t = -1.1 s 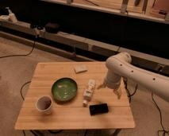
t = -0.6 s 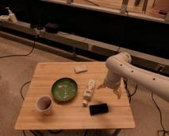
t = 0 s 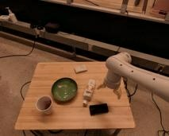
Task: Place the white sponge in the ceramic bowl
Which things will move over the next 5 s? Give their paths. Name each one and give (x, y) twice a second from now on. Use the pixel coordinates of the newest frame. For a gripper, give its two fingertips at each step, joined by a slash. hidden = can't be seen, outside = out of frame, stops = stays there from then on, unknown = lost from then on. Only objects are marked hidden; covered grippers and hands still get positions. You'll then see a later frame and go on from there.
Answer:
robot's right gripper: (118, 99)/(100, 90) (118, 99)/(100, 90) (118, 99)/(100, 90) (119, 92)/(101, 84) (113, 82)/(97, 73) (106, 80)/(94, 68) (105, 80)/(93, 68) (102, 77)/(92, 66) (97, 74)/(88, 63) (90, 71)/(80, 60) (88, 74)/(79, 63)

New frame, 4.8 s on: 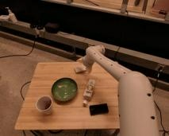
white sponge: (81, 69) (81, 69) (81, 69) (81, 69) (81, 69) (81, 69) (81, 69) (81, 70) (81, 69) (78, 69) (69, 68)
robot's right gripper: (88, 73)/(78, 62) (90, 75)/(81, 64) (90, 75)/(81, 64) (89, 73)/(81, 63) (87, 72)/(79, 62) (87, 72)/(79, 61) (87, 74)/(78, 63) (85, 72)/(81, 67) (85, 71)/(83, 68) (82, 68)/(82, 67) (74, 67)/(74, 66)

